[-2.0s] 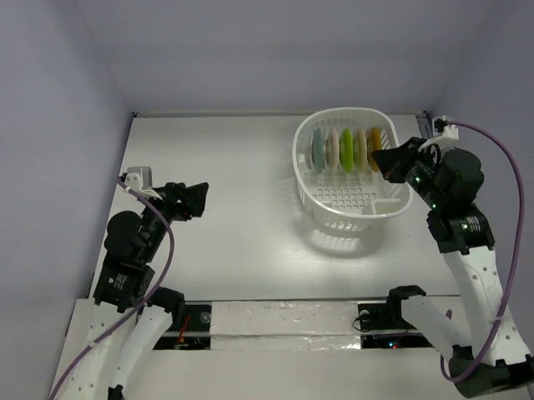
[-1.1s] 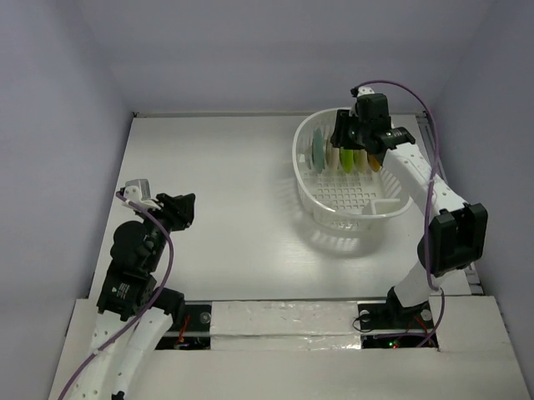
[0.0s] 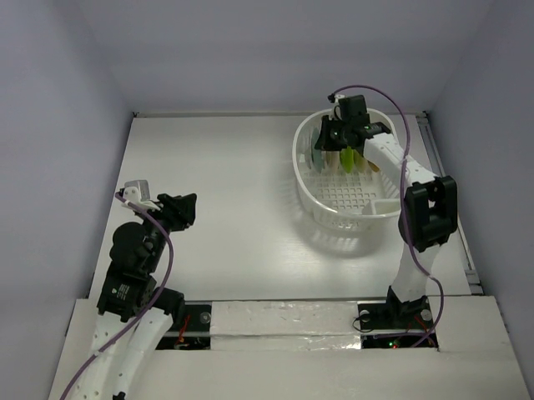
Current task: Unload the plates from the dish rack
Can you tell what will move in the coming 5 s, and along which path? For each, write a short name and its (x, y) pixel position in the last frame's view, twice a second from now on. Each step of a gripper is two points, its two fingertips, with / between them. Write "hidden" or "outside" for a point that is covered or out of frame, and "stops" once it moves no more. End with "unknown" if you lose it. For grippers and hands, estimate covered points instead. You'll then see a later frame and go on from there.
teal patterned plate: (316, 150) (320, 118) (285, 131) (230, 183) (224, 191) stops
cream plate with dark patch: (333, 150) (336, 151) (340, 152) (340, 152) (340, 152) (340, 152) (340, 152) (339, 151) (337, 150) (337, 135) (338, 115)
lime green plate: (347, 150) (351, 150) (354, 151) (354, 151) (354, 151) (354, 151) (354, 151) (355, 152) (354, 152) (357, 153) (360, 154)
beige plate with small motifs: (360, 150) (362, 150) (363, 150) (363, 150) (363, 150) (363, 150) (363, 150) (363, 150) (363, 150) (369, 153) (374, 156)
mustard yellow patterned plate: (375, 149) (375, 149) (375, 149) (375, 149) (375, 149) (375, 149) (375, 149) (375, 149) (375, 149) (382, 154) (388, 157)
left gripper: (196, 195)/(193, 222) (195, 195)/(192, 223) (182, 196)/(184, 223) (164, 197)/(172, 223) (164, 198)/(171, 223) (165, 198)/(172, 224) (168, 198)/(173, 228) (170, 197)/(174, 227) stops
right gripper: (315, 147)/(321, 149) (315, 119)/(323, 126) (278, 140)/(287, 143) (223, 202)/(228, 190) (223, 212)/(208, 190) (270, 169)/(266, 159) (346, 133)/(354, 140) (342, 144)/(352, 150) (338, 147)/(347, 152) (333, 134)/(341, 139) (331, 117)/(340, 124)

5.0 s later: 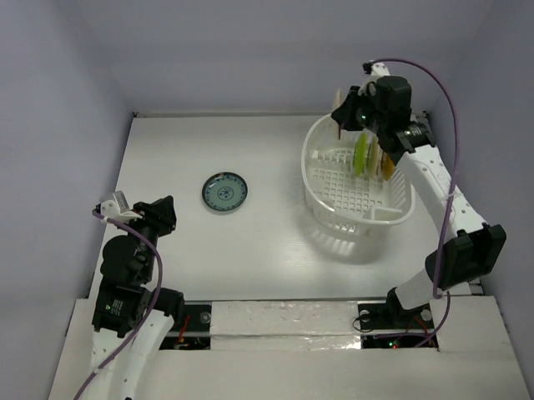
cream plate with dark patch: (338, 113) (248, 149) (230, 179) (230, 188) stops
lime green plate: (360, 154) (360, 154) (360, 154) (360, 154) (360, 154) (360, 154) (360, 154) (361, 152) (371, 144) (320, 137) (250, 153)
beige plate with small motifs: (374, 156) (374, 156) (374, 156) (374, 156) (374, 156) (374, 156) (373, 156) (374, 159) (384, 164) stops
mustard yellow patterned plate: (389, 157) (389, 157) (389, 157) (389, 157) hidden hidden (389, 158) (390, 161) (395, 167) stops
right gripper: (331, 116)/(340, 123) (243, 157)/(253, 159) (223, 195)/(217, 183) (223, 206)/(201, 184) (325, 153)/(331, 152) (352, 145)/(365, 150) (355, 150)/(366, 155) (357, 148)/(366, 152) (362, 138)/(372, 144) (312, 136)/(324, 143) (243, 162)/(254, 162)

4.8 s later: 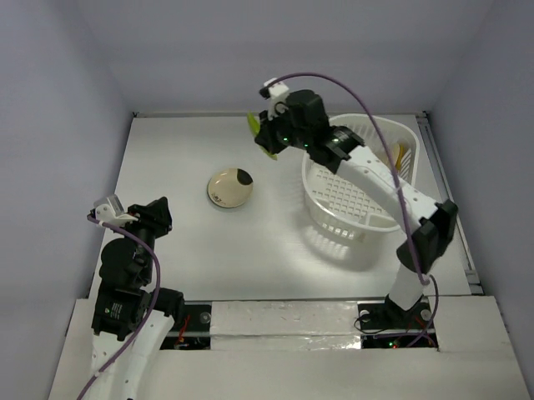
lime green plate: (262, 136) (233, 177) (232, 185) stops
beige plate with small motifs: (385, 164) (385, 164) (385, 164) (385, 164) (385, 164) (385, 164) (385, 164) (385, 164) (385, 164) (390, 167) (384, 147)
mustard yellow patterned plate: (395, 167) (395, 167) (395, 167) (395, 167) (395, 167) (395, 167) (395, 167) (395, 167) (397, 169) (405, 178) (407, 179)
white plastic dish rack: (360, 176) (360, 176) (360, 176) (360, 176) (360, 176) (360, 176) (360, 176) (360, 176) (361, 177) (368, 182) (370, 182)
right gripper: (255, 139)/(268, 147) (225, 195)/(233, 185) (230, 202)/(214, 181) (318, 150)/(316, 133) (367, 166)/(380, 175) (378, 167)/(390, 177) (380, 170)/(391, 180) (377, 173)/(390, 182) (381, 167)/(389, 172) (384, 163)/(392, 168) (376, 148)/(386, 154)

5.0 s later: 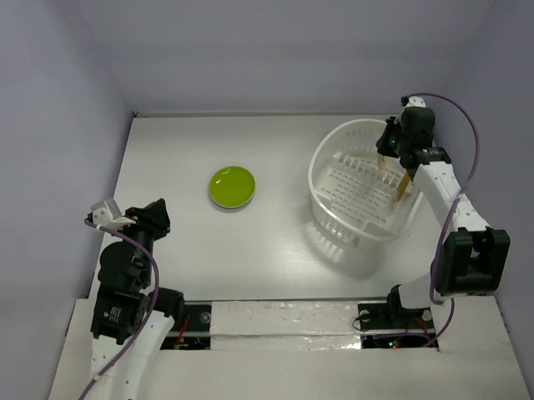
beige plate with small motifs: (385, 148) (268, 133) (237, 172) (234, 183) stops
mustard yellow patterned plate: (407, 179) (407, 179) (407, 179) (407, 179) hidden (407, 179) (406, 178) (394, 162) (374, 152) (369, 148) (371, 147)
white plastic dish rack: (370, 182) (370, 182) (370, 182) (370, 182) (370, 182) (370, 182) (370, 182) (361, 175) (351, 172) stops
left gripper: (163, 199)/(169, 229) (162, 199)/(169, 230) (160, 200)/(166, 230) (159, 200)/(166, 230) (161, 201)/(168, 230) (165, 201)/(171, 231) (166, 202)/(171, 232) (166, 202)/(171, 232) (169, 200)/(174, 229) (171, 199)/(175, 228) (174, 198)/(177, 227)
right gripper: (377, 148)/(386, 154) (266, 143)/(277, 150) (233, 186)/(242, 184) (237, 199)/(224, 181) (323, 176)/(321, 171) (394, 161)/(406, 171) (400, 166)/(410, 173) (389, 152)/(398, 157) (367, 146)/(375, 152) (363, 142)/(371, 146) (368, 138)/(376, 142)

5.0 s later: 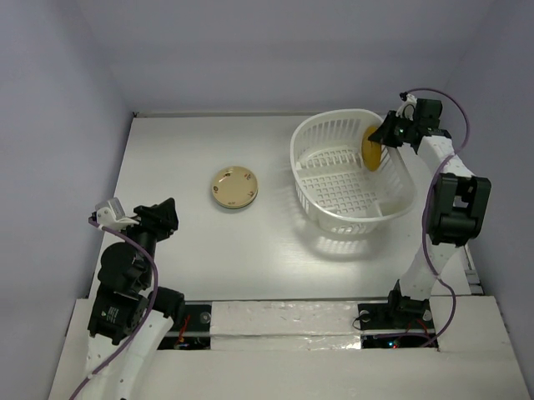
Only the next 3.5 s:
mustard yellow patterned plate: (371, 148) (369, 137) (365, 118) (253, 149) (235, 179) (235, 186) stops
left gripper: (174, 198)/(177, 227) (174, 198)/(177, 227) (174, 198)/(177, 227) (163, 200)/(169, 231) (161, 198)/(168, 228) (161, 198)/(168, 228) (163, 198)/(169, 227) (169, 196)/(175, 225)
right gripper: (368, 138)/(376, 142) (367, 127)/(375, 131) (363, 113)/(373, 120) (248, 154)/(258, 157) (224, 195)/(228, 188) (225, 207)/(202, 188) (247, 201)/(230, 180) (281, 205)/(271, 180)

